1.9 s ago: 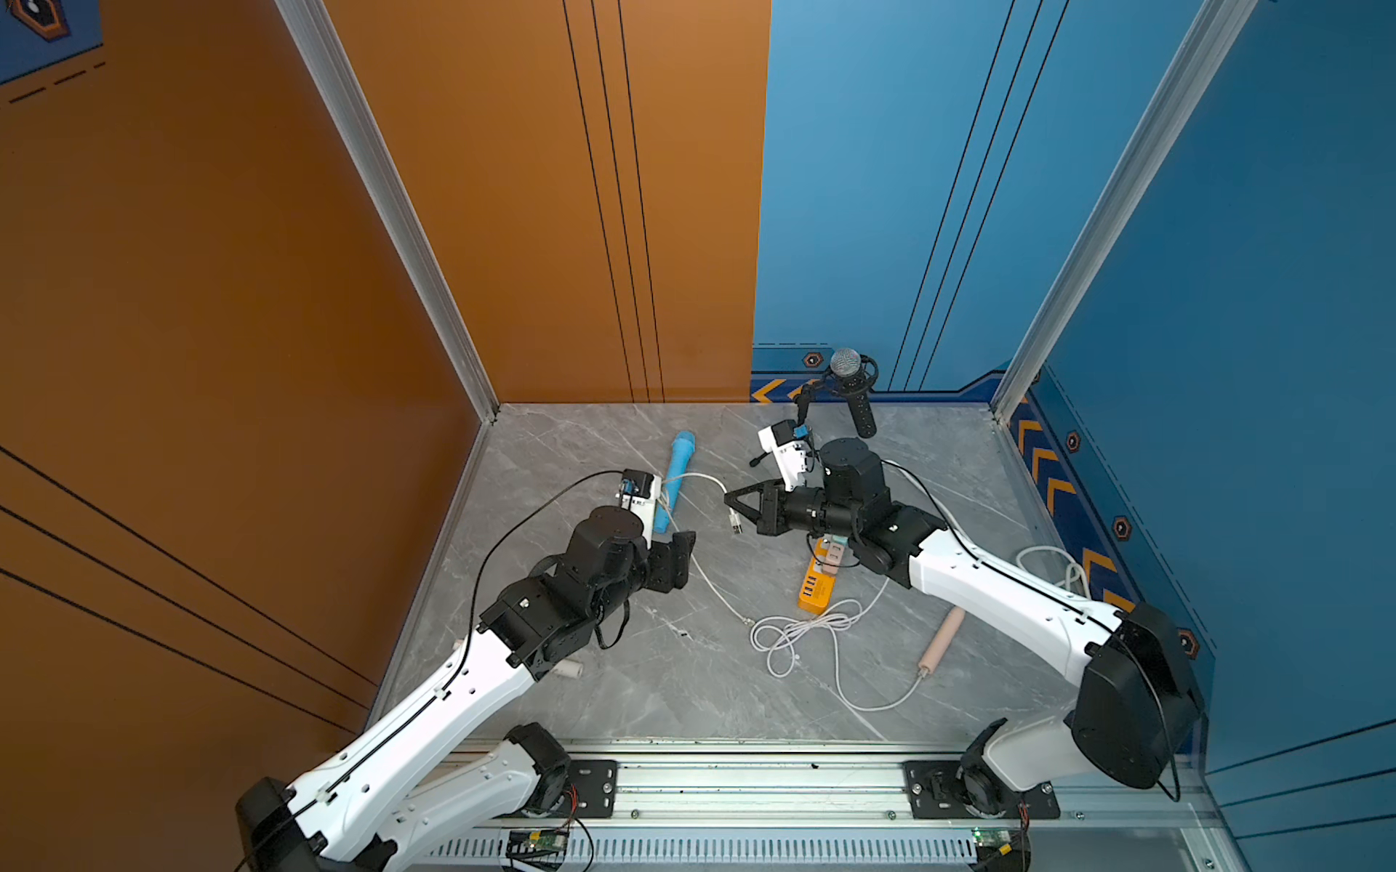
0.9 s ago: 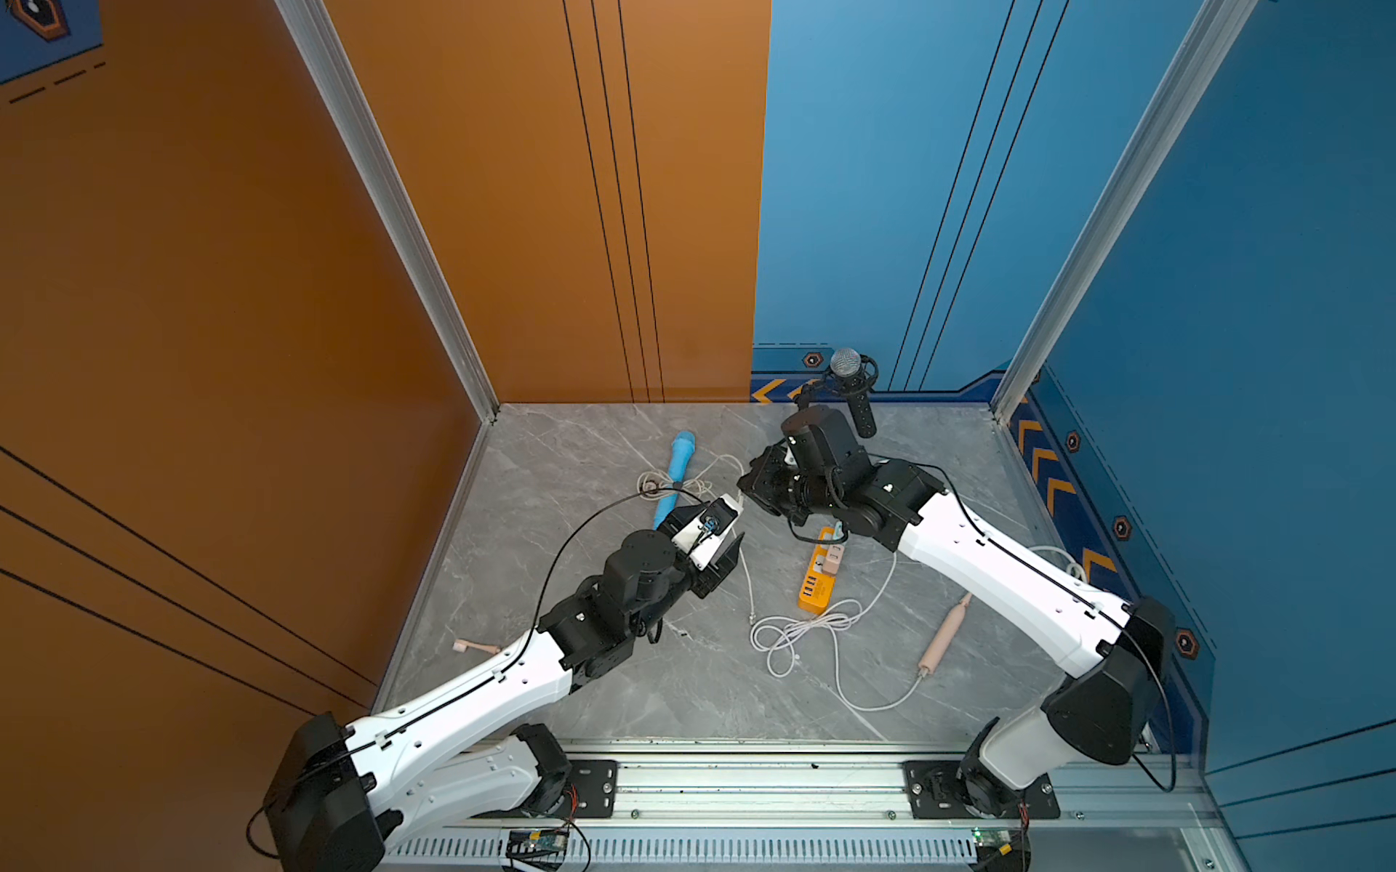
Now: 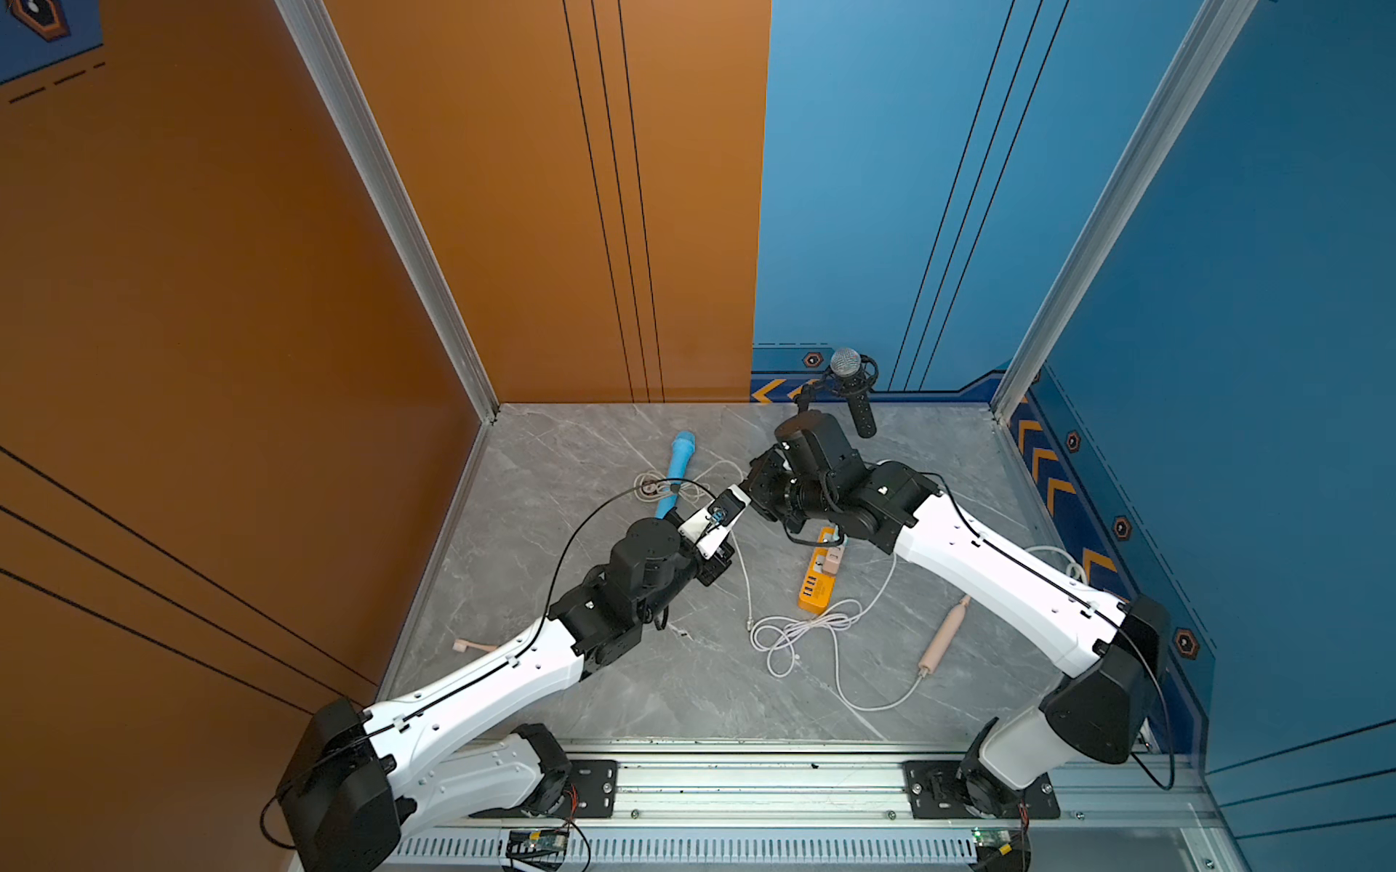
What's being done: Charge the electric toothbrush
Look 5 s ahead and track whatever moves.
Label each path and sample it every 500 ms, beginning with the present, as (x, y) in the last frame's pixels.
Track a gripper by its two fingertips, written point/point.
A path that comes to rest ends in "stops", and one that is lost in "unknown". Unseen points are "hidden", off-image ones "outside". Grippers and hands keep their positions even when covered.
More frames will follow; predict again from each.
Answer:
white charging cable: (707, 499) (709, 513) (719, 517) (741, 523) (751, 525) (758, 524) (770, 520) (783, 518) (795, 524) (798, 525) (789, 514)
robot's left gripper: (729, 506)/(733, 510) (702, 488)/(705, 489) (715, 496)/(717, 497) (722, 501)/(724, 502) (723, 502)/(725, 503) (702, 502)/(723, 514) (681, 510)/(705, 520) (686, 515)/(710, 525) (757, 598)/(783, 619) (783, 611)/(797, 623) (760, 588)/(761, 589)
robot's right gripper: (738, 489)/(739, 490) (726, 472)/(740, 484) (738, 472)/(749, 492) (728, 475)/(732, 485) (723, 487)/(723, 489) (755, 478)/(756, 480) (794, 490)/(796, 491) (787, 482)/(789, 484) (790, 479)/(792, 480) (793, 483)/(796, 485) (813, 493)/(815, 494)

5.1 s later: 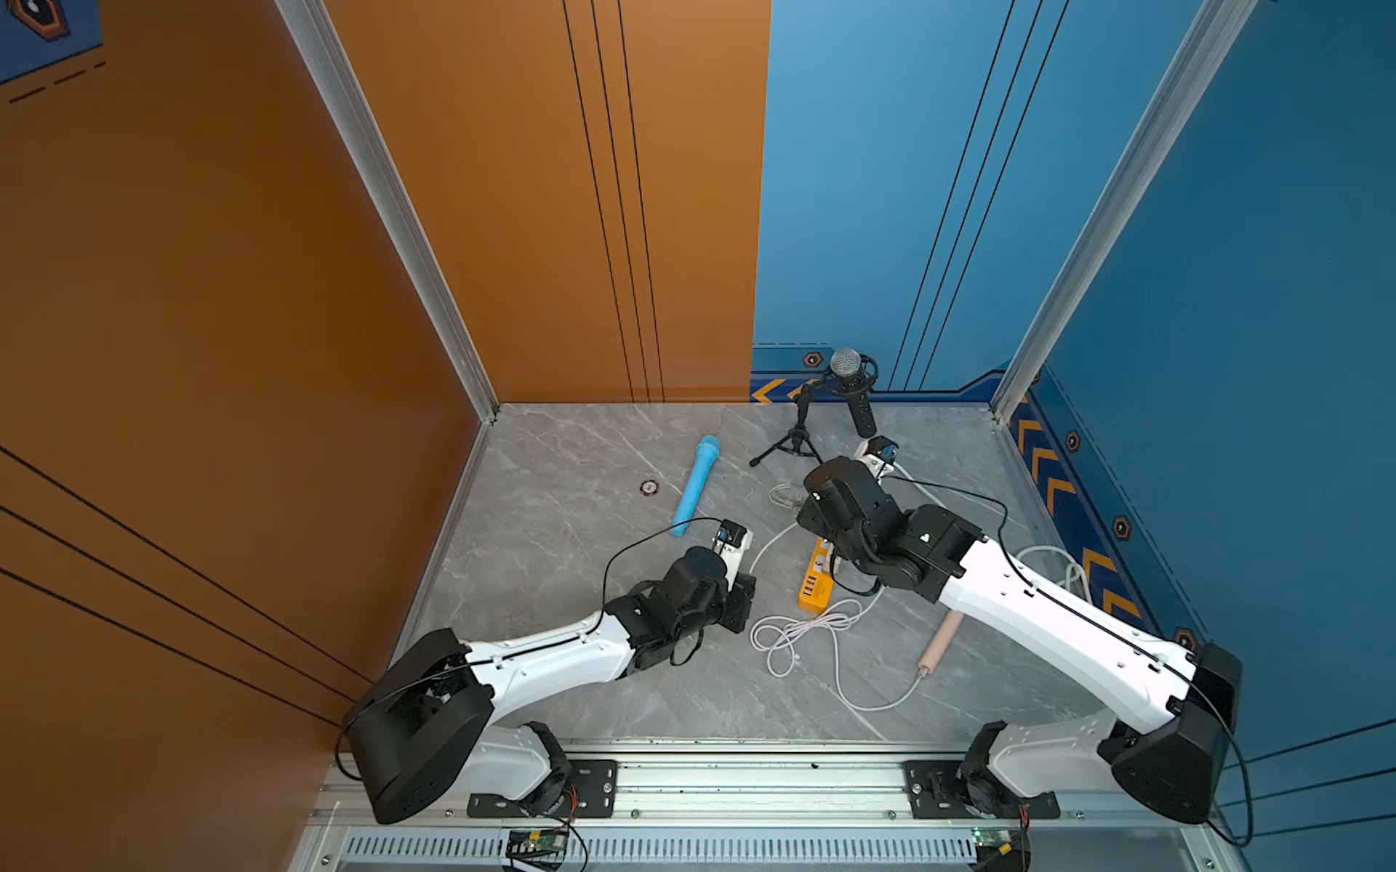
white charging cable: (787, 512) (766, 501) (752, 501) (751, 507) (760, 513) stops
robot's left gripper: (754, 582)/(755, 582) (731, 561)/(732, 561) (718, 568)/(719, 568) (709, 579)/(713, 580) (695, 575)/(710, 576) (691, 572)/(707, 573) stops
robot's right gripper: (819, 499)/(822, 500) (837, 524)/(839, 525) (840, 535)/(842, 536) stops

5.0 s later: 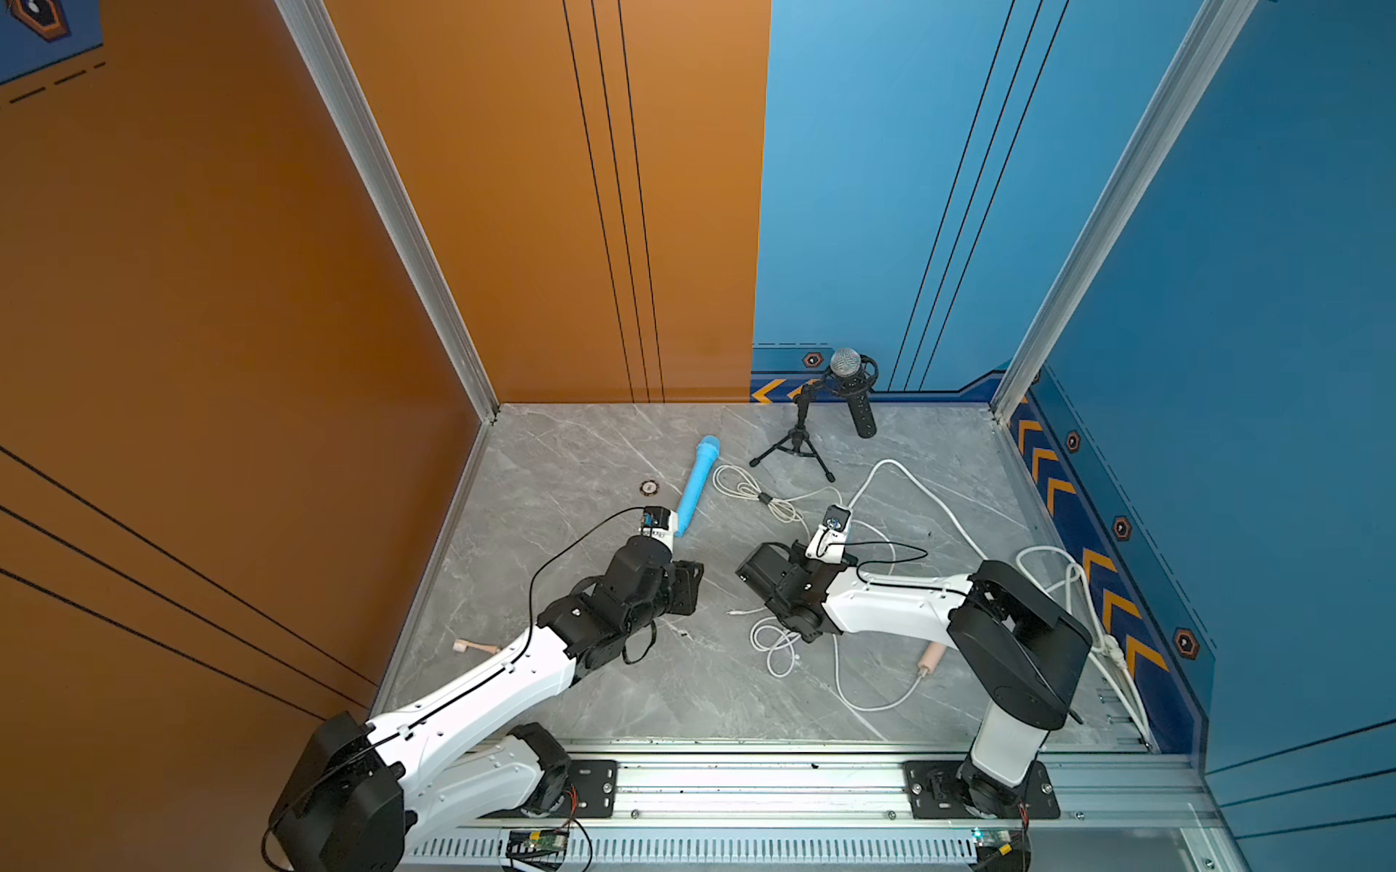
robot's left gripper: (681, 567)/(702, 569) (681, 567)/(702, 569) (682, 559)/(706, 561) (679, 553)/(704, 554) (649, 560)/(677, 557) (632, 563)/(661, 557) (625, 562)/(654, 554) (621, 561)/(650, 553) (621, 561)/(650, 553) (620, 561)/(649, 552) (596, 576)/(626, 562)
robot's right gripper: (838, 541)/(841, 542) (839, 545)/(841, 546) (831, 538)/(844, 544) (811, 524)/(841, 533) (750, 574)/(768, 562) (735, 616)/(747, 600) (734, 624)/(744, 609) (732, 613)/(738, 603) (728, 609)/(732, 601) (728, 599)/(729, 597) (716, 553)/(718, 552)

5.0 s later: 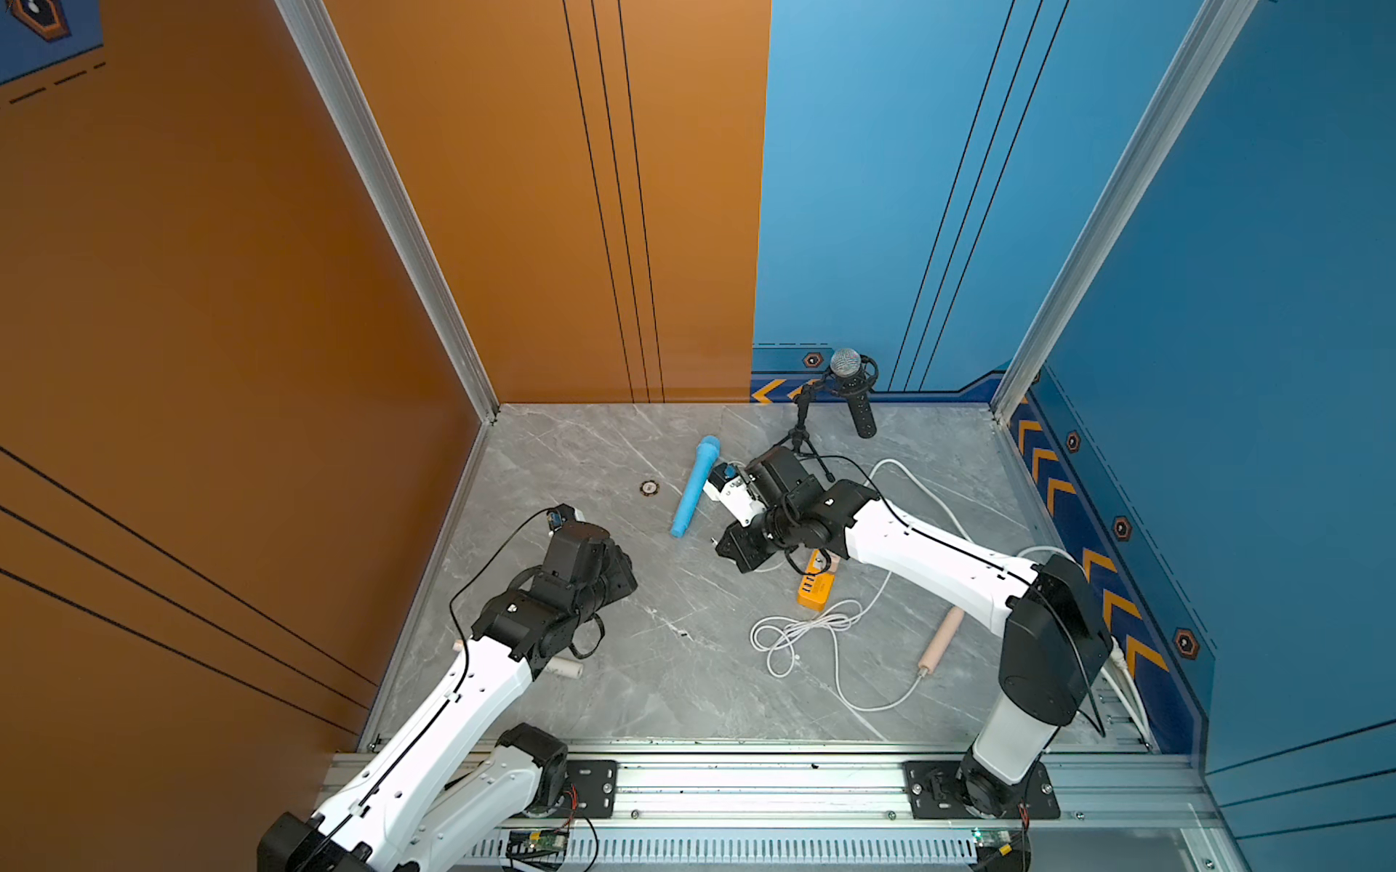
white electric toothbrush: (523, 658) (523, 658) (523, 658) (529, 647) (559, 590) (589, 533) (630, 482) (682, 433) (710, 382) (727, 367) (734, 359)
robot's left gripper: (599, 574)/(629, 560) (546, 639)/(585, 610) (534, 675)/(570, 644) (544, 680)/(570, 658) (556, 673)/(567, 662) (577, 615)/(587, 603) (653, 510)/(662, 501) (699, 465)/(707, 456) (737, 421)/(742, 414) (752, 398)/(755, 392) (760, 390)/(762, 385)
robot's right gripper: (718, 551)/(720, 550) (699, 589)/(701, 588) (699, 594)/(701, 593) (699, 594)/(701, 593) (701, 592)/(703, 591) (705, 580)/(707, 579) (725, 548)/(727, 547) (726, 531)/(728, 531) (754, 477)/(755, 478) (761, 453)/(761, 454) (771, 442)/(771, 443)

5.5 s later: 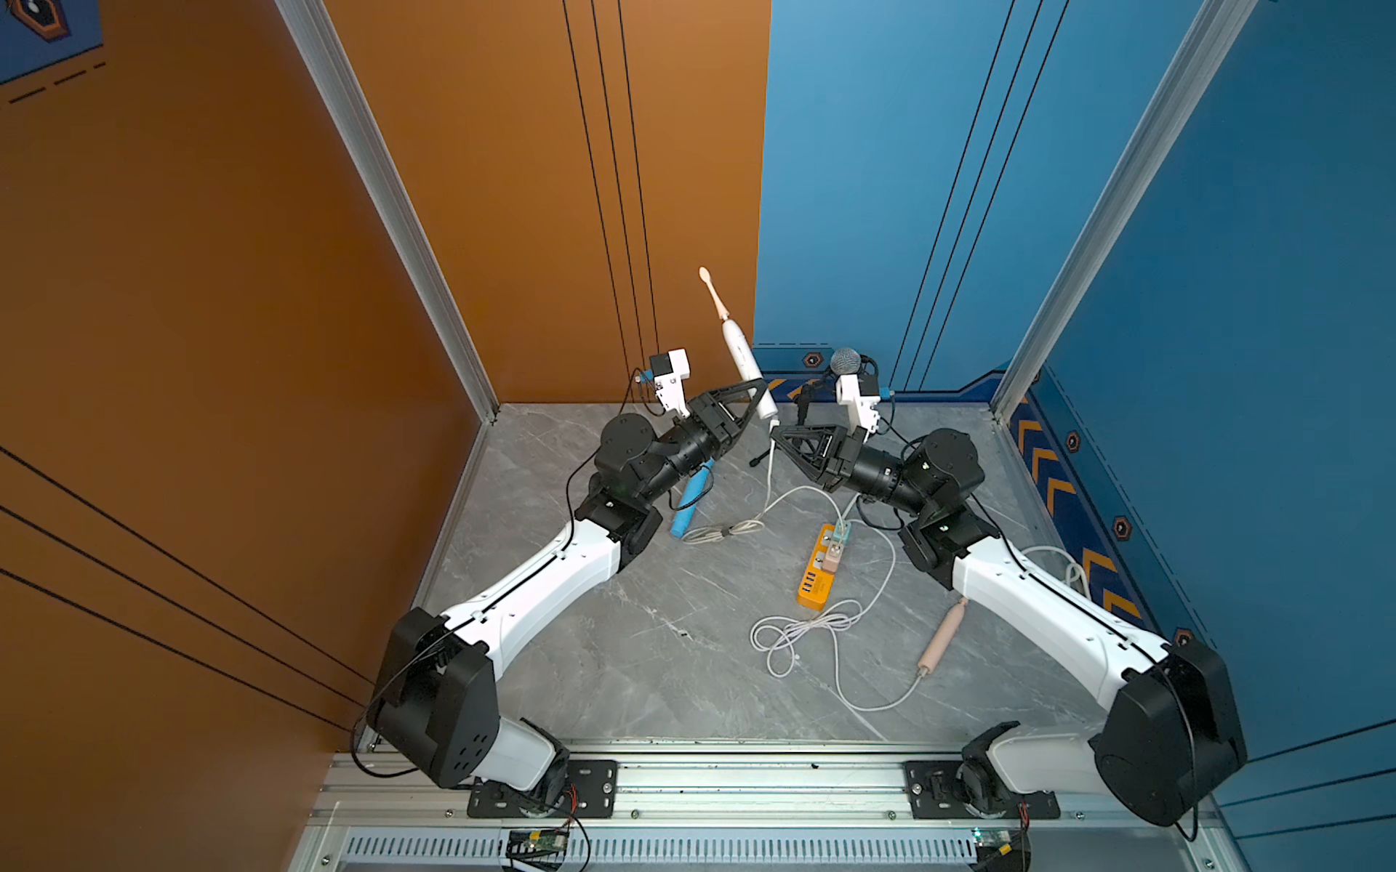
white charging cable: (757, 508) (757, 507) (757, 506) (754, 510) (752, 517) (751, 524) (751, 531) stops
robot's left gripper: (762, 390)/(765, 384) (764, 390)/(767, 383) (765, 384)/(767, 378) (765, 378)/(767, 372) (769, 380)/(771, 375) (772, 393)/(773, 389) (775, 406)/(778, 402) (775, 411)/(780, 408) (771, 410)/(778, 410) (756, 409)/(764, 407) (741, 415)/(750, 412)
robot's right gripper: (773, 432)/(773, 433) (769, 431)/(769, 433) (770, 424)/(770, 425) (766, 419)/(765, 420) (765, 422)/(764, 423) (769, 438)/(768, 439) (772, 448)/(772, 448) (773, 453)/(772, 453) (771, 452)/(770, 452) (761, 451)/(761, 451) (752, 458)/(751, 458)

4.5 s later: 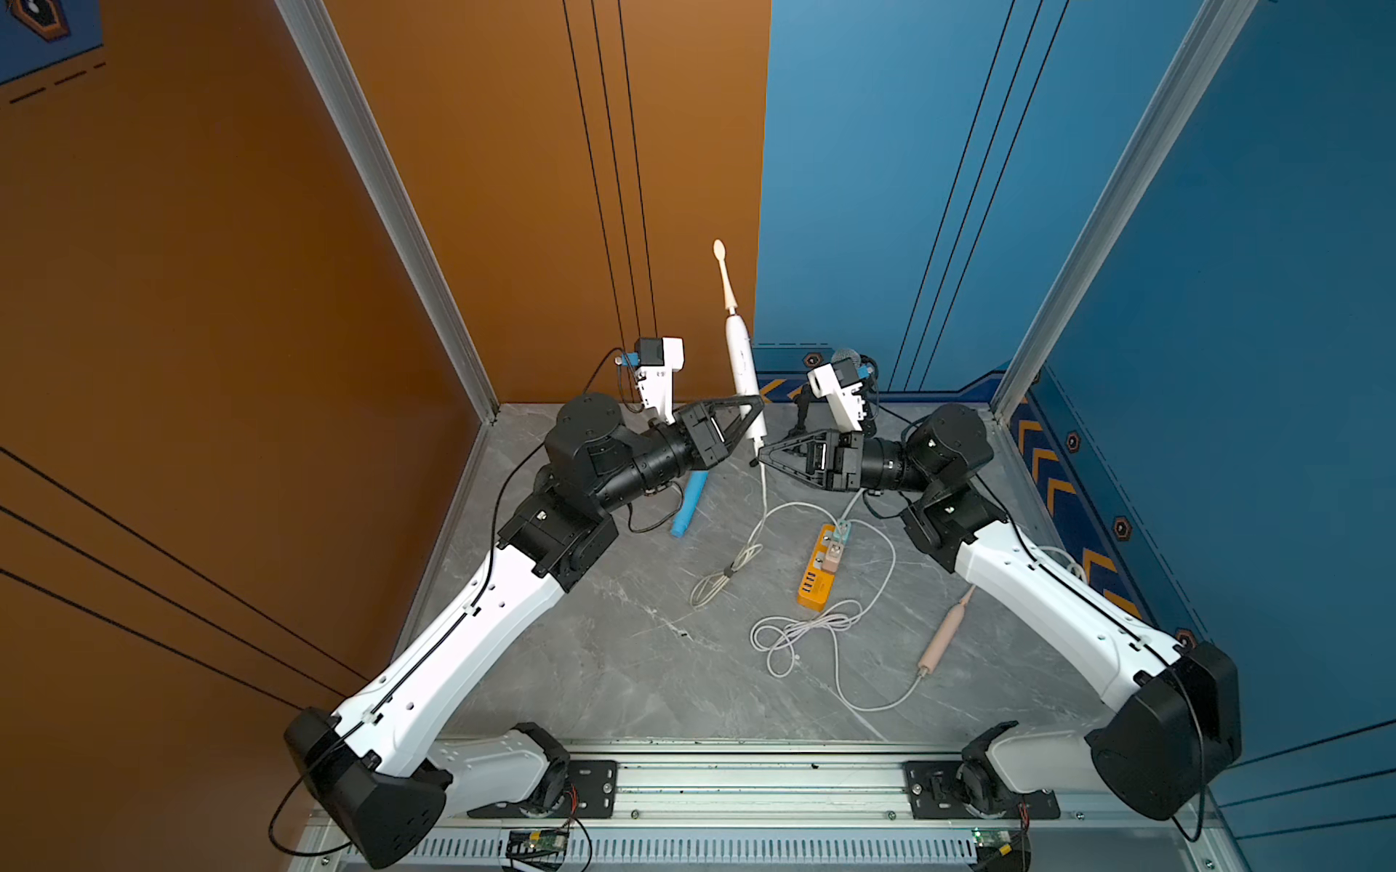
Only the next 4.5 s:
white electric toothbrush: (739, 351) (726, 366) (718, 366) (705, 349) (718, 329) (709, 326) stops
white charging cable: (750, 543) (744, 538) (739, 538) (742, 534) (746, 523) stops
robot's left gripper: (756, 409)/(764, 407) (741, 415)/(750, 412) (733, 417)/(741, 412) (726, 396)/(732, 391) (740, 375)/(745, 369) (730, 365)/(734, 359) stops
robot's right gripper: (761, 451)/(761, 451) (752, 458)/(751, 458) (737, 460)/(737, 461) (747, 442)/(747, 443) (757, 420)/(756, 421) (751, 418)/(750, 419) (753, 408)/(751, 409) (748, 407)/(747, 408) stops

